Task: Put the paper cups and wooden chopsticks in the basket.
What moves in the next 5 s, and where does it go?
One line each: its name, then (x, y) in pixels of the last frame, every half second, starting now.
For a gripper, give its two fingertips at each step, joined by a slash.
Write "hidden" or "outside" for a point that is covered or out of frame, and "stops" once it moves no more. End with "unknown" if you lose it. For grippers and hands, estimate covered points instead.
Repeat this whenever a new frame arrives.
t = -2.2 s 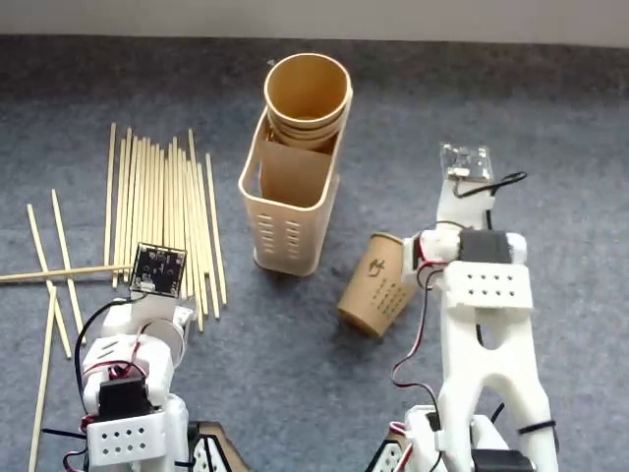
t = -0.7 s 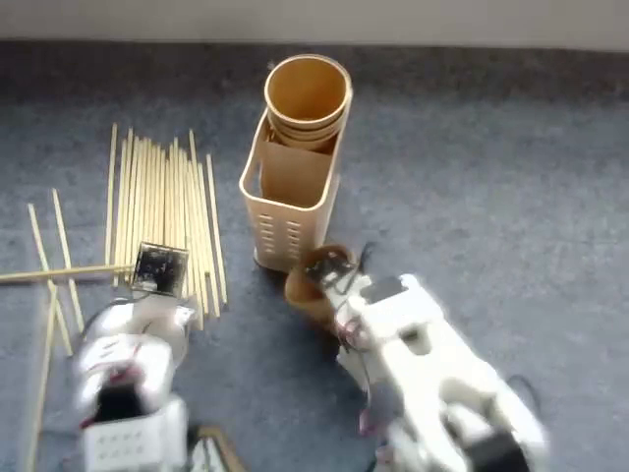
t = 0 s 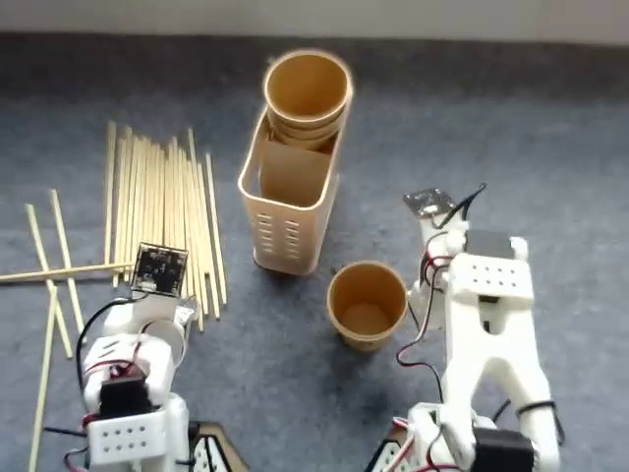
brown paper cup: (367, 306) (372, 307) (374, 308) (375, 260) (356, 147) (333, 49) (312, 69) (301, 65) (304, 81) (308, 90) (309, 90)
right gripper: (411, 315)/(432, 303) (406, 282)/(442, 270) (403, 293)/(422, 287) (408, 251)/(418, 247) (394, 143)/(405, 140) (374, 52)/(386, 49) (350, 73)/(363, 70) (338, 75)/(351, 72) (339, 77)/(352, 74) (342, 89)/(356, 87) (354, 89)/(376, 87)

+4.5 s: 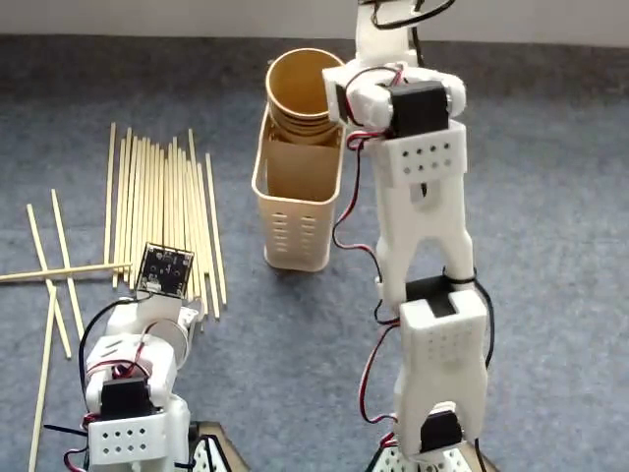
right gripper: (342, 90)/(356, 88) (355, 89)/(378, 87) (356, 90)/(381, 88) (352, 91)/(375, 89) (347, 93)/(368, 91) (347, 92)/(368, 91) (349, 91)/(369, 91) (349, 90)/(370, 90) (345, 91)/(364, 91) stops

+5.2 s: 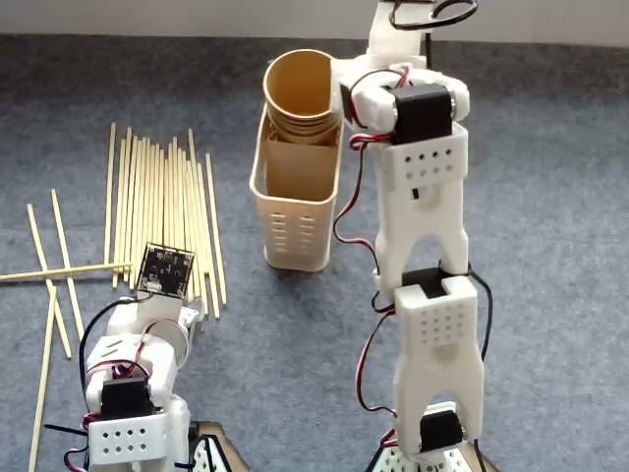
brown paper cup: (307, 90) (313, 91) (314, 91) (311, 91) (320, 93) (317, 92) (308, 91) stops
left gripper: (162, 295)/(174, 297) (162, 295)/(174, 297) (162, 295)/(174, 297) (162, 295)/(174, 297) (162, 295)/(174, 297) (162, 295)/(174, 297) (161, 295)/(173, 297) (141, 276)/(155, 278) (93, 255)/(111, 256) (3, 279)/(31, 278) (16, 314)/(55, 328)
right gripper: (343, 91)/(363, 91) (346, 95)/(364, 94) (347, 102)/(365, 100) (345, 96)/(365, 94) (350, 103)/(369, 101) (357, 101)/(380, 100) (389, 100)/(414, 100) (425, 133)/(448, 132) (444, 192)/(463, 190) (430, 275)/(443, 273) (426, 293)/(439, 291)

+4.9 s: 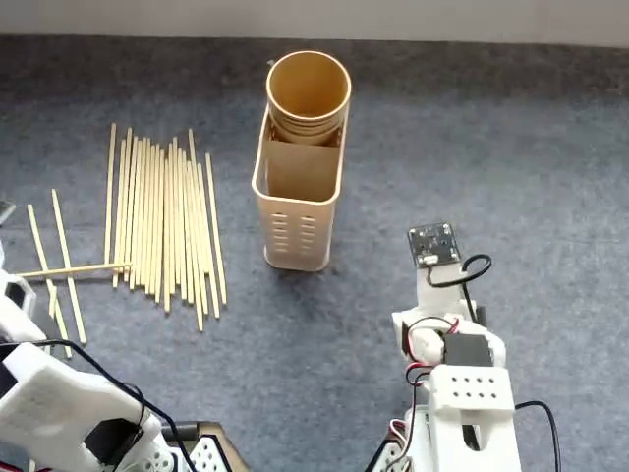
wooden chopstick: (49, 280) (51, 268) (53, 256) (19, 122) (94, 45) (227, 38) (293, 81) (318, 143) (325, 159) stops
wooden chopstick: (57, 272) (51, 266) (44, 260) hidden hidden (3, 182) stops
wooden chopstick: (68, 266) (79, 265) (90, 264) (90, 264) hidden (90, 264) stops
wooden chopstick: (42, 381) (32, 373) (23, 366) hidden hidden hidden hidden hidden hidden hidden hidden
left gripper: (15, 315)/(57, 329) (19, 312)/(46, 322) (24, 310)/(35, 315) (7, 169)/(17, 172) (87, 75)/(96, 76) (221, 52)/(230, 53) (276, 60)/(297, 58) (283, 71)/(322, 60) (285, 69)/(318, 53) (249, 77)/(274, 65) (31, 145)/(55, 147)

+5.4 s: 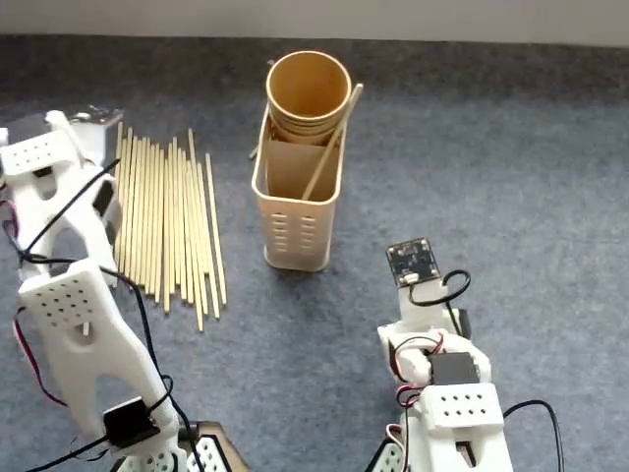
wooden chopstick: (3, 182) (3, 182) (3, 182) (3, 182) (3, 182) (3, 182) (3, 182) (2, 182) (0, 182) hidden (300, 79)
left gripper: (79, 211)/(110, 221) (93, 218)/(122, 228) (97, 218)/(120, 227) (98, 192)/(115, 198) (88, 170)/(100, 172) outside outside outside outside (69, 59)/(79, 59) (206, 64)/(215, 65)

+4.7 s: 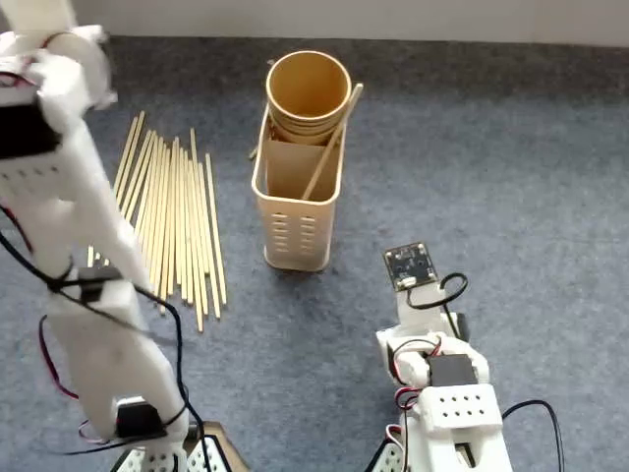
wooden chopstick: hidden (300, 79) (280, 114) (296, 114) (320, 122) (314, 158) stops
bundle of wooden chopsticks: (164, 218) (164, 218) (164, 218) (164, 218) (164, 218) (164, 218) (164, 218) (165, 217) (165, 216) (158, 194) (153, 172)
left gripper: (69, 59)/(79, 59) (297, 67)/(307, 69) (273, 111)/(285, 117) (287, 123)/(296, 126) (311, 117)/(324, 123) (191, 129)/(211, 134) (124, 155)/(147, 159) (143, 185)/(171, 190) (162, 214)/(195, 222) (155, 180)/(178, 185) (151, 147)/(167, 150)

